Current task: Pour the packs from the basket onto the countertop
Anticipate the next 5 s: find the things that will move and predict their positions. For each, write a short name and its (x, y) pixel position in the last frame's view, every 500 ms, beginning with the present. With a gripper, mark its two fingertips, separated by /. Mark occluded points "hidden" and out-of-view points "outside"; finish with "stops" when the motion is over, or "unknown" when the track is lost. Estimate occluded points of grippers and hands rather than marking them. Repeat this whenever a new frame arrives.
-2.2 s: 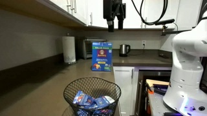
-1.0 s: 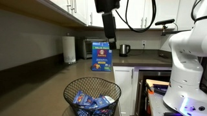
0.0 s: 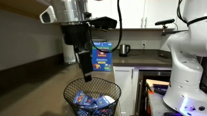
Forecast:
black wire basket: (92, 100) (92, 100) (92, 100) (92, 100) (93, 101) (76, 104) (59, 108) (51, 97) (46, 89) (41, 86) (34, 81)
blue snack pack: (95, 109) (95, 109) (95, 109) (95, 109) (95, 111) hidden (65, 114) (60, 106) (58, 99) (49, 98) (41, 93)
blue snack pack: (102, 113) (102, 113) (102, 113) (102, 113) (102, 114) hidden hidden (50, 109) (46, 102) (38, 99) (28, 93)
blue snack pack: (104, 101) (104, 101) (104, 101) (103, 102) (103, 104) (89, 111) (68, 109) (60, 100) (56, 92) (48, 89) (39, 84)
blue snack pack: (83, 99) (83, 99) (83, 99) (83, 99) (83, 99) (69, 110) (43, 110) (31, 102) (26, 95) (18, 91) (9, 87)
blue snack pack: (85, 111) (85, 111) (85, 111) (85, 111) (87, 112) hidden hidden (40, 109) (34, 101) (26, 98) (17, 93)
gripper: (83, 68)/(88, 80) (86, 75)/(94, 89) (102, 96)/outside (104, 105)/outside outside outside (81, 111)/(82, 112) (62, 93)/(63, 93) (66, 90)/(67, 90) (59, 87)/(60, 87) (49, 81)/(50, 81)

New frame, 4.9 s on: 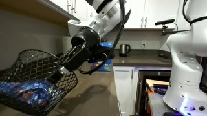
black wire basket: (35, 83) (28, 69) (23, 62) (18, 52) (15, 49) (12, 42) (7, 33) (5, 26) (3, 18) (4, 18) (12, 30)
blue snack pack: (42, 95) (36, 79) (59, 98) (65, 97) (66, 97) (66, 97) (66, 97) (66, 97) (66, 96) (70, 94) (70, 95)
blue snack pack: (29, 95) (20, 80) (21, 71) (20, 62) (33, 63) (57, 83) (57, 99) (57, 101) (56, 101) (48, 102) (48, 102)
blue snack pack: (40, 86) (29, 70) (32, 70) (40, 70) (40, 70) (37, 65) (29, 56) (26, 50) (24, 46) (31, 58) (45, 70)
blue snack pack: (10, 89) (8, 77) (6, 69) (6, 59) (9, 62) (8, 58) (5, 44) (5, 38) (12, 41) (67, 102) (69, 104)
blue snack pack: (18, 94) (11, 85) (10, 78) (13, 68) (14, 68) (13, 63) (9, 50) (7, 44) (11, 47) (51, 113) (51, 113)
gripper: (51, 83)/(52, 83) (34, 66)/(35, 66) (26, 57)/(26, 56) (16, 43)/(16, 42) (13, 38)/(12, 37) (6, 31)/(6, 30) outside outside outside outside outside

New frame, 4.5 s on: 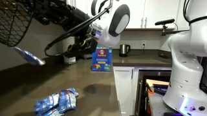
black wire basket: (3, 17) (12, 29) (21, 42) (31, 53) (47, 58) (54, 63) (54, 69) (53, 75) (54, 77) (65, 77) (67, 77)
blue snack pack: (70, 94) (70, 95) (71, 95) (71, 95) (71, 95) (71, 95) (71, 95) (71, 95) (72, 95) (74, 94) (76, 92)
blue snack pack: (30, 57) (44, 69) (59, 82) (70, 92) (70, 92) (70, 92) (70, 92) (70, 92) (70, 92) (71, 90) (71, 89)
blue snack pack: (67, 101) (69, 104) (71, 106) (73, 108) stops
gripper: outside outside (5, 20)/(4, 18) (31, 51)/(31, 51) (45, 59)/(45, 59) (57, 67)/(56, 68) (64, 86)/(64, 87) (63, 84)/(63, 85) (63, 84)/(63, 85) (76, 87)/(77, 88) (81, 87)/(81, 88)

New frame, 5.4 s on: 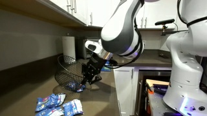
black wire basket: (70, 74) (71, 74) (70, 75) (69, 78) (69, 78) (69, 79) (70, 79) (74, 74) (74, 75) (74, 77) (75, 78)
blue snack pack: (79, 88) (79, 88) (79, 89) (79, 93) (80, 94) (80, 94) (81, 94) (84, 93) stops
gripper: (83, 84)/(83, 85) (83, 84)/(83, 85) (82, 85)/(83, 86) (83, 89)/(83, 89) (84, 89)/(84, 90) (83, 89)/(84, 90) (85, 90)/(86, 91) (88, 84)/(89, 85) (89, 85)/(90, 86) (89, 85)/(90, 86) (91, 86)/(92, 87)

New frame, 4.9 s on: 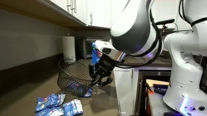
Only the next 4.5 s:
black wire basket: (75, 78) (75, 78) (77, 79) (78, 79) (77, 79) (72, 74) (73, 67) (73, 64) (73, 63) (72, 80)
gripper: (91, 86)/(92, 87) (92, 86)/(92, 86) (93, 83)/(94, 84) (95, 85)/(96, 85) (94, 85)/(95, 85) (90, 79)/(91, 80) (92, 74)/(93, 74) (94, 73)/(95, 74) (94, 73)/(95, 74) (90, 71)/(95, 75)

